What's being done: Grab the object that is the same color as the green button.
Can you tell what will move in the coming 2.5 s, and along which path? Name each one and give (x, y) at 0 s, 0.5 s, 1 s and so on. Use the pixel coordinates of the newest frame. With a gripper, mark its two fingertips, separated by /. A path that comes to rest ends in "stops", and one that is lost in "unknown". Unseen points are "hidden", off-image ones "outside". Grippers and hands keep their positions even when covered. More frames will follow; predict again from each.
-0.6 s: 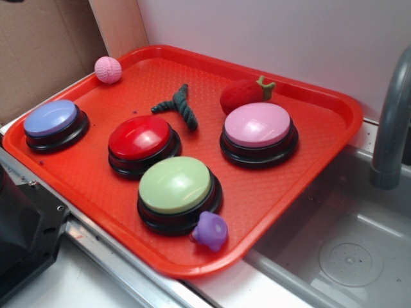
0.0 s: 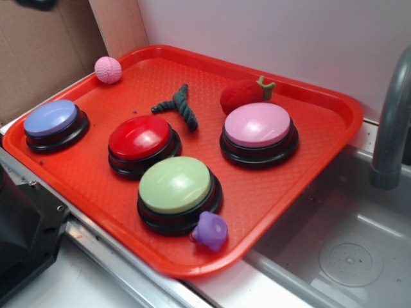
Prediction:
dark green twisted rope toy: (179, 107) (179, 107) (179, 107) (179, 107) (181, 108) (170, 94)
red plush strawberry: (245, 96) (245, 96) (245, 96) (246, 95) (249, 94) (254, 93)
robot's right gripper: (28, 10)/(63, 20) (173, 53)/(224, 57) (153, 77)/(200, 71) (164, 123)/(209, 115) (179, 130)/(210, 125) (157, 86)/(175, 83)

